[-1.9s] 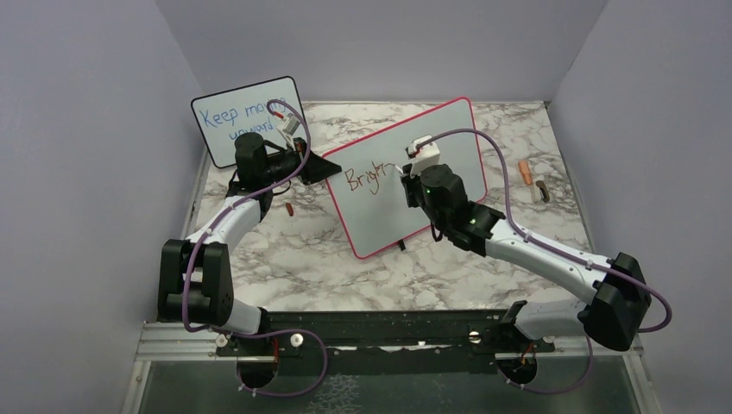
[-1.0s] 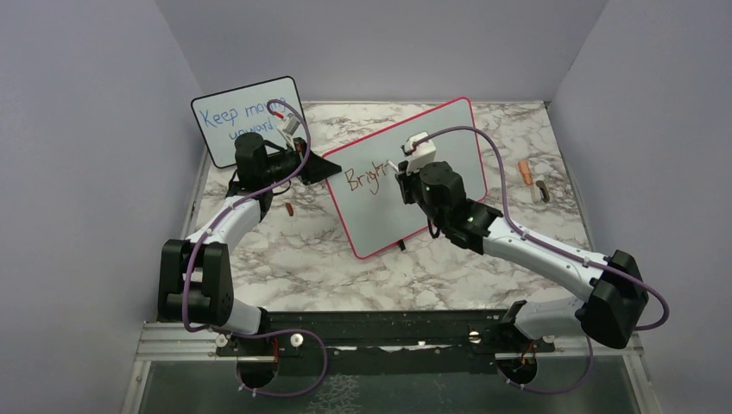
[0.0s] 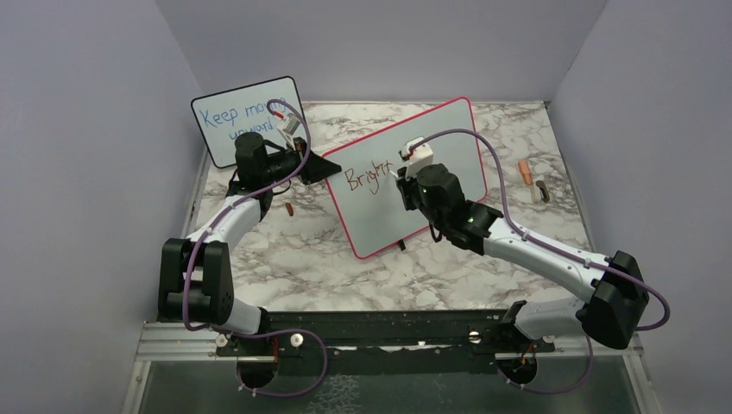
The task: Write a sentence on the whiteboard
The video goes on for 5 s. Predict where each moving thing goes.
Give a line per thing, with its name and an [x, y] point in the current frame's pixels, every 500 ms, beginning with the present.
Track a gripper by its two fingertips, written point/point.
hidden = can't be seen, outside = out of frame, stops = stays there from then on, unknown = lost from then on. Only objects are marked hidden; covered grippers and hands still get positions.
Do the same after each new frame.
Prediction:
white marker pen: [401, 182] [405, 183] [409, 178] [411, 177] [412, 175] [413, 171] [411, 169] [408, 171] [408, 181] [413, 179] [415, 176]
robot's right gripper: [400, 181]/[403, 180] [404, 182]/[407, 181] [407, 178]/[410, 177] [406, 177]/[409, 175] [410, 174]/[413, 173] [411, 171]/[414, 170] [408, 170]/[411, 168] [405, 172]/[408, 170] [407, 179]/[410, 178] [412, 178]/[415, 176] [413, 175]/[416, 174]

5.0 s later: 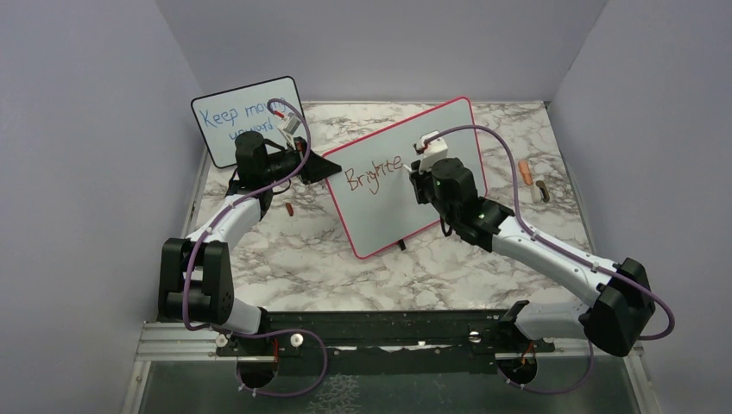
white marker pen: [415, 176] [414, 170] [414, 169] [418, 175] [418, 175] [416, 171] [418, 167] [421, 164] [427, 160] [441, 159] [440, 165]
robot's right gripper: [413, 175]/[416, 174] [412, 167]/[416, 166] [412, 167]/[415, 166] [416, 176]/[419, 174] [416, 176]/[419, 175] [414, 171]/[417, 169] [416, 166]/[419, 165] [418, 165]/[421, 164] [426, 161]/[429, 160] [439, 160]/[442, 159] [438, 165]/[441, 164]

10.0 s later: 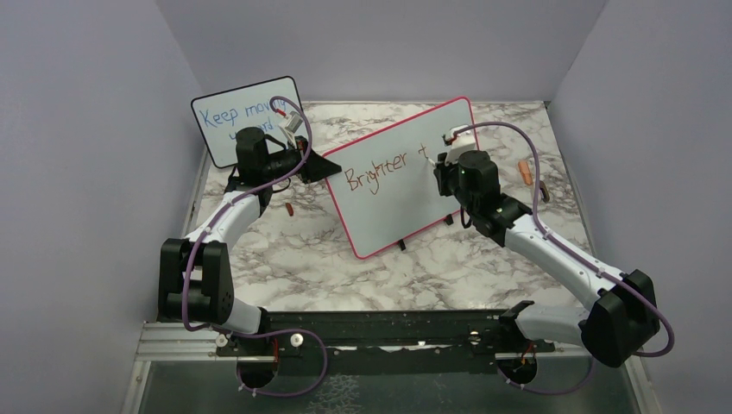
white marker pen: [439, 168] [441, 166] [445, 158] [443, 155] [443, 153] [444, 155] [444, 157] [443, 159] [445, 164] stops
robot's right gripper: [438, 169]/[441, 168] [438, 165]/[442, 164] [442, 157]/[446, 156] [439, 155]/[442, 154] [440, 153]/[443, 152] [443, 156]/[446, 155] [441, 158]/[444, 157] [440, 158]/[444, 158] [442, 163]/[445, 163] stops

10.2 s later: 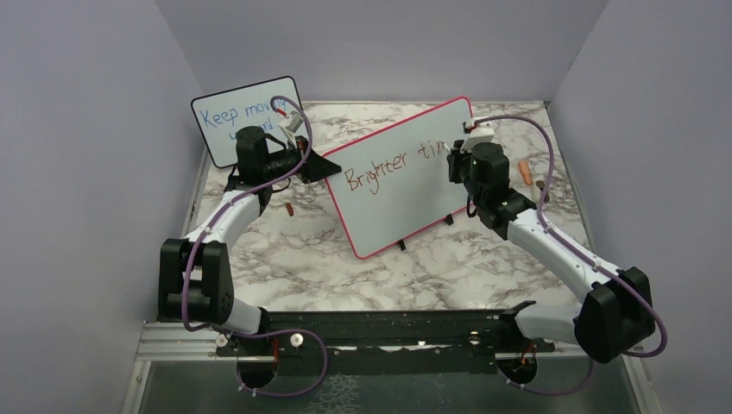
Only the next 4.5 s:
white marker pen: [454, 154] [457, 150] [459, 155] [464, 156] [469, 154] [463, 154] [464, 151] stops

